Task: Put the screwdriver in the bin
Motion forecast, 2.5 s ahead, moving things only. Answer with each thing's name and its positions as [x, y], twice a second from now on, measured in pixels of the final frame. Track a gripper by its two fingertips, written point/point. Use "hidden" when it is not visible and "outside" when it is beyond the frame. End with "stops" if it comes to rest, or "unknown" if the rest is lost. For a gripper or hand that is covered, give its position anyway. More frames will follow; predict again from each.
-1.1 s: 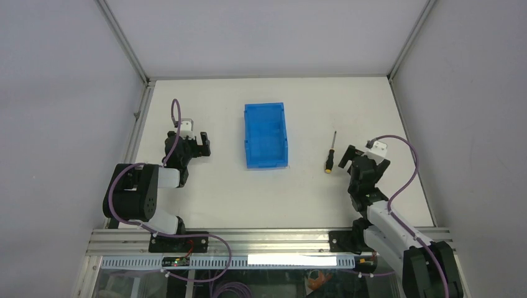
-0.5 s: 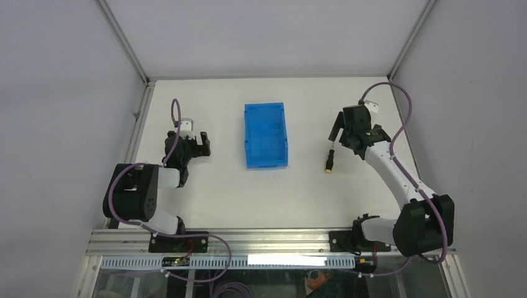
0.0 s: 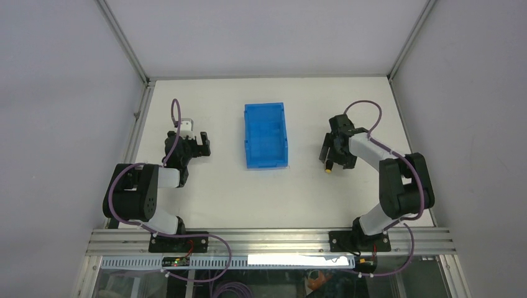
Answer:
black and yellow screwdriver: [331, 153] [328, 141] [306, 131] [270, 137] [268, 142] [273, 142]
right gripper: [322, 159]/[345, 167] [322, 149]/[331, 151] [303, 141]/[312, 141] [270, 149]/[278, 145] [266, 151]/[277, 146] [261, 148]/[288, 136]

